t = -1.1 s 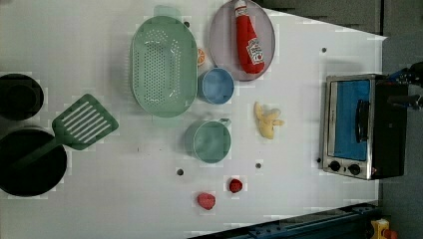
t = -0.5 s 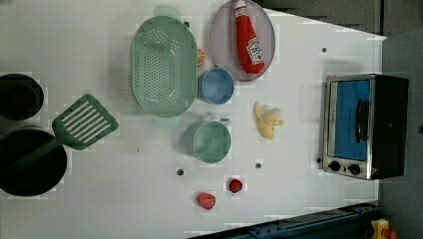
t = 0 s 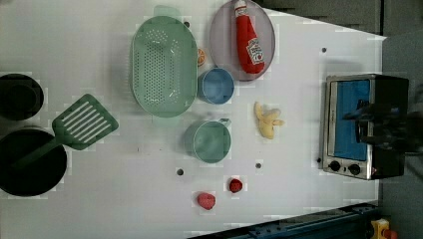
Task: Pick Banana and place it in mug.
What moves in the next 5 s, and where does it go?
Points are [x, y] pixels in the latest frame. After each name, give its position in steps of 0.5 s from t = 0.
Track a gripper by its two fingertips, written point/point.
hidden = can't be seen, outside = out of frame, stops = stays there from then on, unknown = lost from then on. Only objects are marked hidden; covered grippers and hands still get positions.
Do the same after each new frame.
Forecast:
yellow peeled toy banana: [267, 121] [267, 121] [267, 121] [267, 121] [266, 120] [266, 117] [288, 120] [340, 107] [334, 109] [252, 136] [221, 138]
black robot gripper: [343, 118]/[362, 140] [308, 119]/[327, 135] [278, 121]/[298, 132] [256, 124]/[276, 133] [255, 124]/[272, 130] [258, 122]/[269, 125] [280, 126]/[291, 129] [329, 113]/[342, 117] [320, 116]/[334, 120] [241, 143]/[254, 147] [211, 142]/[224, 149]

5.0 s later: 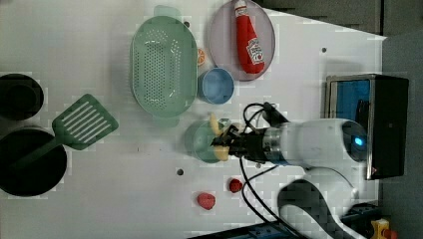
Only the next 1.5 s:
yellow peeled toy banana: [222, 137] [214, 141] [206, 139] [206, 139]
black robot gripper: [211, 143]/[224, 148] [207, 139]/[227, 157] [227, 126]/[249, 147] [299, 116]/[323, 142]

